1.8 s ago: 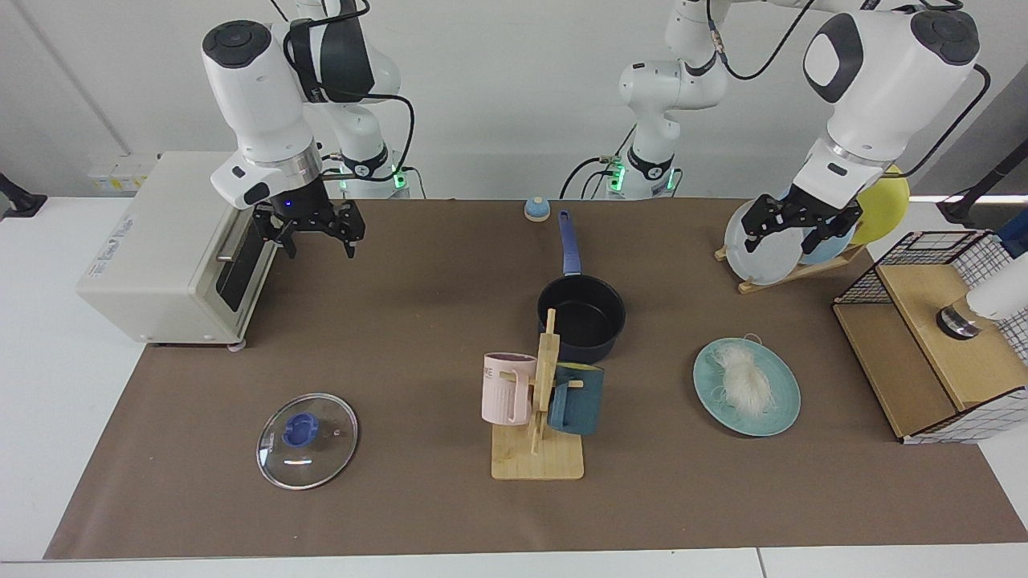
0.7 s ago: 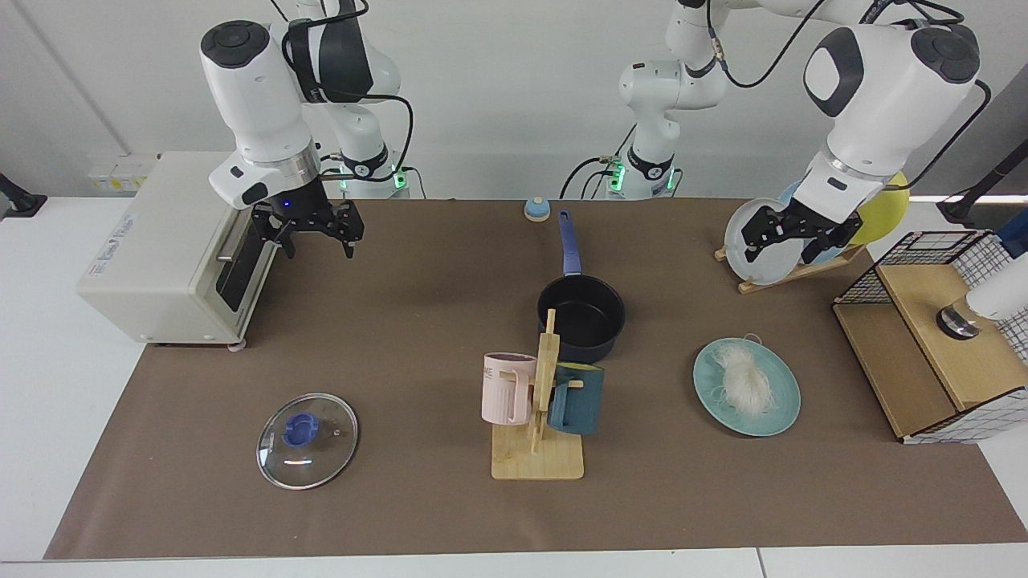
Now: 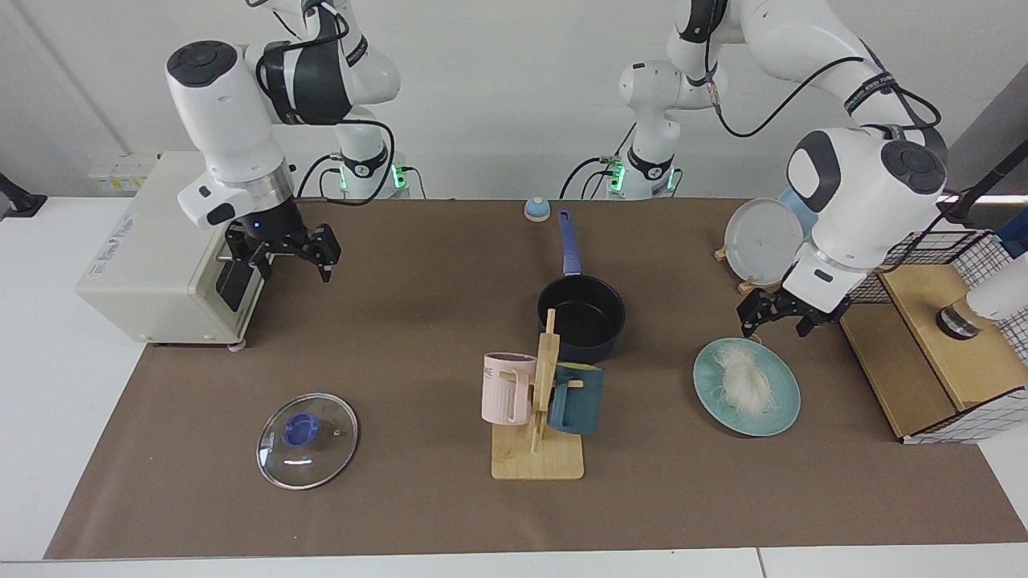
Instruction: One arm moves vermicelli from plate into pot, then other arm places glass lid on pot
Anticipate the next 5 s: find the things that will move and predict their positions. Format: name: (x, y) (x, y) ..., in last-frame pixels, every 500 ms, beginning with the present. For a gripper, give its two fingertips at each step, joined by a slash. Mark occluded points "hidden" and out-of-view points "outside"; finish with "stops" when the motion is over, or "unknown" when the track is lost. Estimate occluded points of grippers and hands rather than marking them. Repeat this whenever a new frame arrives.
white vermicelli bundle: (744, 380) (744, 380) (744, 382) (745, 384) (766, 358) (737, 325) (649, 307) (601, 310) (582, 315) (574, 312) (573, 311)
glass lid with blue knob: (307, 440) (307, 440) (307, 440) (307, 440) (307, 440) (295, 424) (267, 334) (269, 296) (274, 290) (311, 285) (423, 253)
robot's left gripper: (748, 334)/(797, 334) (732, 370)/(777, 369) (715, 376)/(757, 374) (725, 379)/(745, 378) (744, 354)/(764, 353) (720, 310)/(742, 309) (627, 297)/(648, 294) (585, 297)/(604, 294) (565, 309)/(582, 306) (571, 299)/(614, 292) (687, 282)/(734, 281)
robot's right gripper: (271, 280)/(325, 282) (263, 367)/(318, 368) (276, 437)/(328, 438) (275, 439)/(325, 440) (285, 440)/(322, 440) (275, 425)/(309, 424) (241, 325)/(278, 325) (245, 289)/(279, 287) (253, 285)/(286, 284) (281, 281)/(315, 279) (417, 237)/(450, 238)

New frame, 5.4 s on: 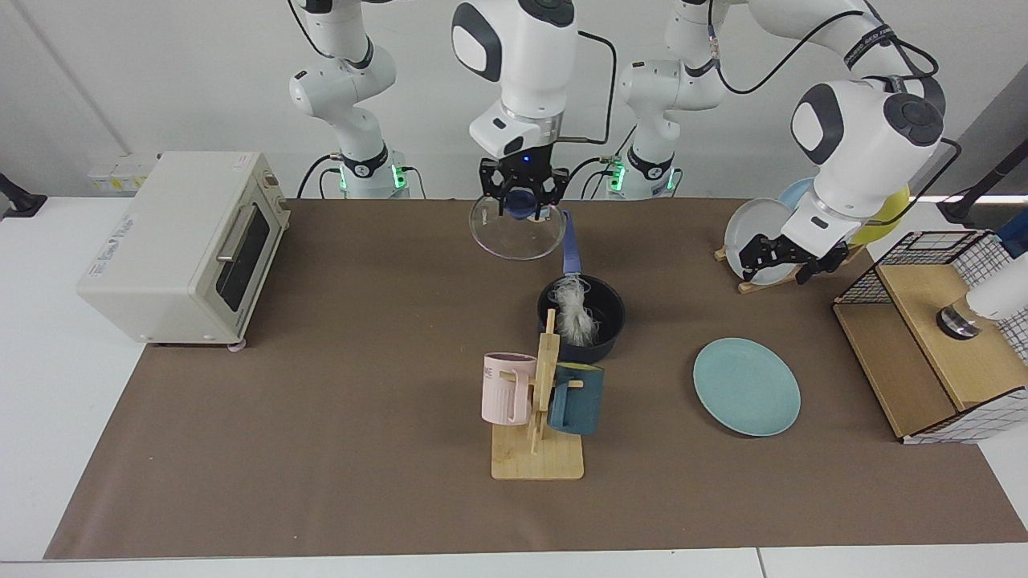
glass lid with blue knob: (517, 225) (562, 253) (577, 282) (578, 299) (577, 311) (574, 308) (571, 298) (576, 298) (580, 305) stops
robot's left gripper: (749, 277)/(797, 280) (751, 247)/(802, 251) (761, 215)/(813, 220) (737, 266)/(785, 270) (718, 282)/(764, 287) (736, 268)/(785, 273) (740, 261)/(790, 266) stops
robot's right gripper: (505, 213)/(536, 217) (558, 239)/(588, 244) (564, 272)/(593, 275) (560, 293)/(590, 293) (563, 305)/(592, 303) (560, 300)/(590, 299) (560, 287)/(589, 287) (565, 290)/(594, 290) (567, 296)/(596, 295) (573, 305)/(603, 305) (573, 306)/(602, 305)

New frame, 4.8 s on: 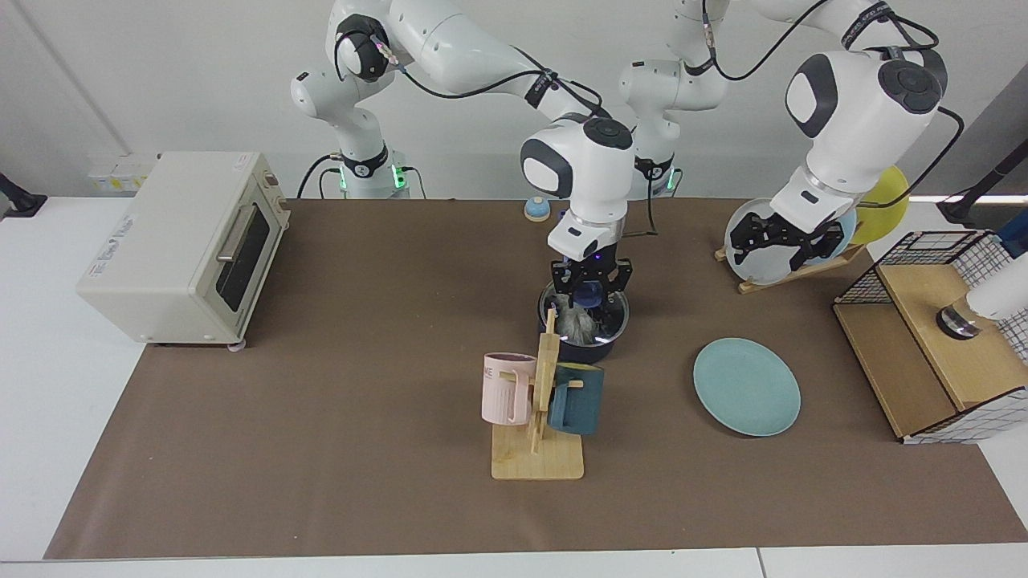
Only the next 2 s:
robot's right gripper: (573, 306)/(602, 305) (565, 303)/(609, 302) (526, 278)/(577, 282) (379, 267)/(436, 272) (291, 250)/(347, 255)

